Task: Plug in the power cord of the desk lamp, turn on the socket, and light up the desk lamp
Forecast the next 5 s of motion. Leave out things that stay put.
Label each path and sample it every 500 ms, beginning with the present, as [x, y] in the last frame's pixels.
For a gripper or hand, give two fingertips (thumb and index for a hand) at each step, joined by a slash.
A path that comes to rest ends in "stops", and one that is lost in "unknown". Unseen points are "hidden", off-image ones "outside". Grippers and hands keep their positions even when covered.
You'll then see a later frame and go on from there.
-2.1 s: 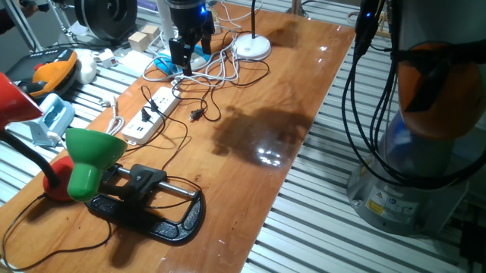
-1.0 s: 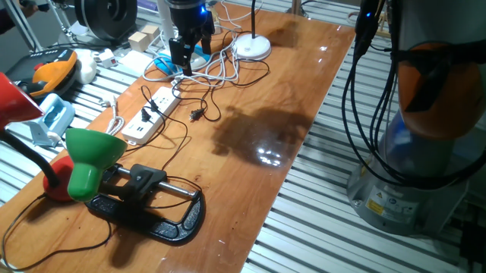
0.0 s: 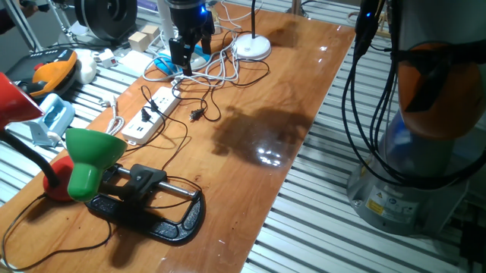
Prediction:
human hand: [36, 9]/[33, 4] [36, 9]/[33, 4] [36, 9]/[33, 4] [35, 8]/[32, 3] [36, 10]/[33, 4] outside outside outside outside [15, 9]/[11, 4] [15, 8]/[11, 3]
gripper: [188, 72]/[207, 53] [188, 72]/[207, 53] [194, 72]/[202, 59] [197, 68]/[199, 65] [198, 67]/[198, 67] [197, 71]/[197, 71] [195, 68]/[195, 68] [189, 66]/[189, 66] [182, 63]/[182, 63] stops

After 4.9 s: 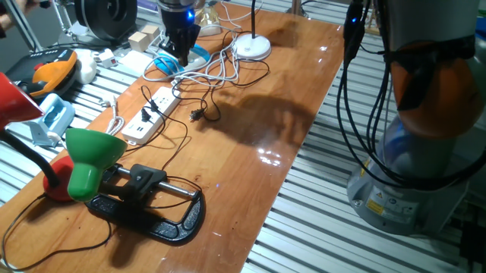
human hand: [14, 8]/[11, 3] [15, 8]/[11, 3] [30, 4]/[27, 0] [36, 5]/[33, 0] [38, 6]/[36, 1] [41, 7]/[39, 2] [35, 5]/[31, 0] [36, 4]/[32, 0] [37, 5]/[33, 0] [45, 7]/[41, 1] [47, 7]/[44, 1]
gripper: [183, 63]/[183, 63] [183, 63]/[183, 63] [178, 65]/[178, 65] [174, 67]/[174, 67] [173, 69]/[173, 69] [169, 69]/[169, 69] [169, 69]/[169, 69] [169, 69]/[169, 69] [173, 68]/[173, 68] stops

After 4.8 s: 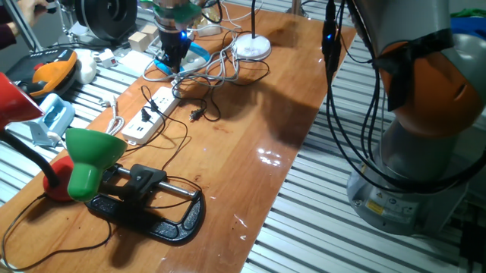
gripper: [175, 71]/[175, 71] [173, 68]/[174, 68] [169, 72]/[179, 65] [169, 73]/[180, 66] [172, 75]/[178, 70] [172, 77]/[178, 73] [170, 80]/[179, 74] stops

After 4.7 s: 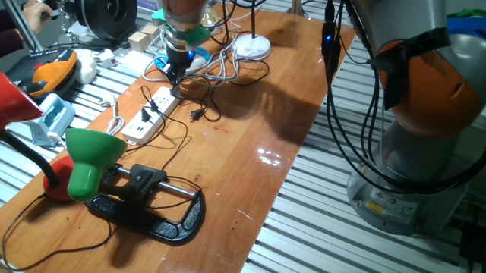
white power plug: [176, 81] [176, 81] [176, 81] [176, 81] [176, 82] [175, 81] [175, 79] [174, 76] [173, 72] stops
human hand: [52, 16]/[50, 8] [52, 16]/[50, 9] [52, 17]/[50, 9] [52, 17]/[50, 9] [52, 17]/[51, 10] [51, 16]/[51, 10] [50, 14]/[49, 8] [46, 10]/[46, 5] [43, 7]/[41, 2] [39, 5]/[37, 1] [38, 6]/[35, 1]
gripper: [172, 84]/[178, 79] [172, 84]/[178, 79] [171, 84]/[177, 80] [171, 85]/[177, 80] [171, 85]/[177, 80] [172, 84]/[176, 81] [172, 80]/[175, 78] [170, 78]/[174, 75] [167, 69]/[171, 66] stops

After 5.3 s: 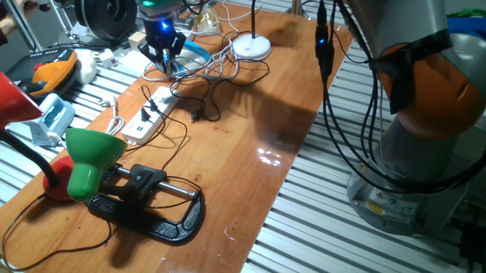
white power plug: [169, 71] [169, 74] [168, 76] [167, 78] [166, 80] [164, 83] [162, 86] stops
gripper: [164, 70]/[169, 68] [165, 72]/[171, 71] [167, 76]/[172, 75] [165, 77]/[170, 77] [164, 78]/[169, 79] [161, 81]/[166, 82] [160, 84]/[165, 85] stops

